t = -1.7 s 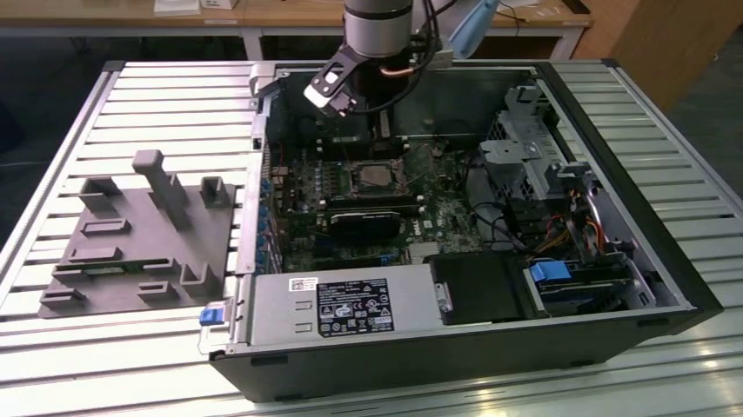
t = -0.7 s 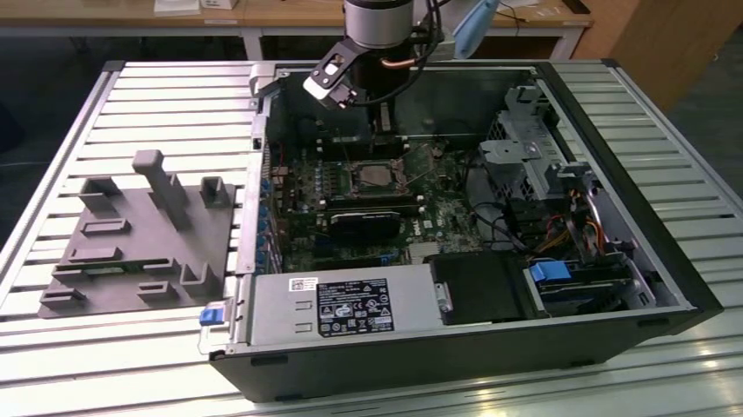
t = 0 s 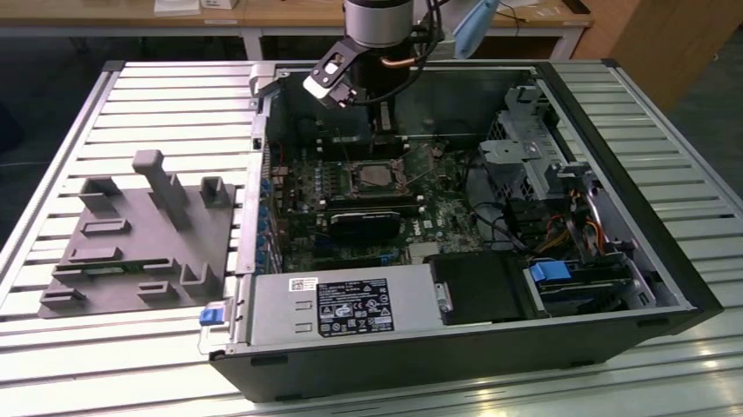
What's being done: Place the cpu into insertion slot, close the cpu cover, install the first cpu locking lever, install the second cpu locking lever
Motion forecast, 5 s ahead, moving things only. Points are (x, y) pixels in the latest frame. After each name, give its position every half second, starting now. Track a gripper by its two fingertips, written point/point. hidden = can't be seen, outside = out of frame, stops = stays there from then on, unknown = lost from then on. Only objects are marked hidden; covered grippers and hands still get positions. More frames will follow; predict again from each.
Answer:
gripper: (381, 158)/(381, 158) (381, 157)/(381, 156) (383, 156)/(383, 156) (390, 156)/(390, 156) (396, 156)/(396, 156) (398, 155)/(398, 155) (398, 153)/(398, 153) (398, 153)/(398, 153) (404, 153)/(404, 153) (412, 153)/(412, 152) (422, 152)/(422, 152)

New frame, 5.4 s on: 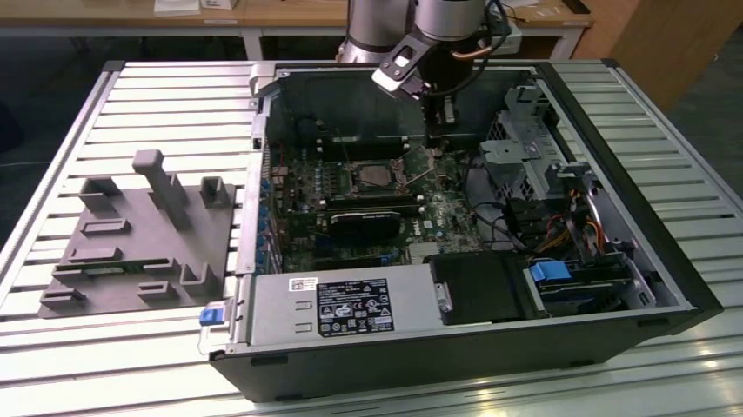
gripper: (430, 152)/(430, 151) (440, 151)/(440, 151) (448, 151)/(448, 151) (449, 154)/(449, 154) (447, 158)/(447, 158) (446, 161)/(446, 161) (446, 163)/(446, 162) (446, 163)/(446, 162) (438, 163)/(438, 163) (431, 164)/(431, 164) (431, 164)/(431, 164)

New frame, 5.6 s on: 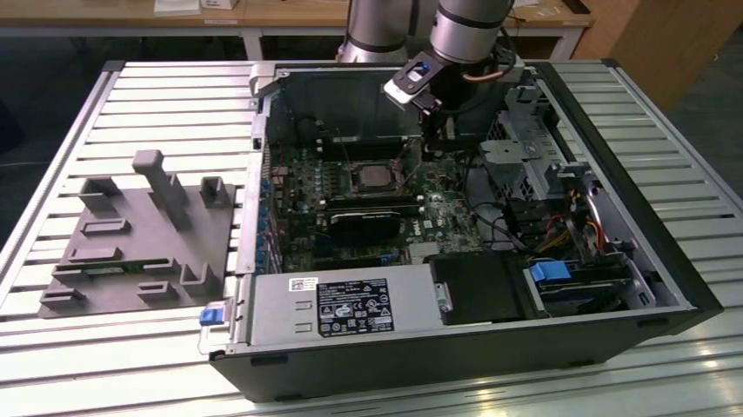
metal CPU socket cover: (407, 161) (403, 161) (399, 160) (395, 160) (392, 161) (388, 162) (383, 164) (382, 166) stops
gripper: (425, 164)/(425, 164) (415, 165)/(415, 165) (406, 165)/(406, 165) (401, 165)/(401, 165) (400, 166)/(400, 166) (398, 167)/(398, 167) (389, 168)/(389, 168) (384, 169)/(384, 169) stops

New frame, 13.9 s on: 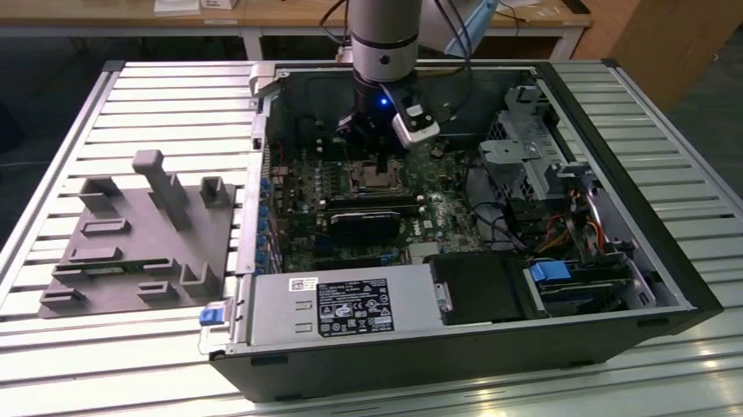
gripper: (383, 173)/(383, 173) (379, 175)/(379, 175) (374, 176)/(374, 176) (369, 178)/(368, 178) (366, 180)/(366, 180) stops

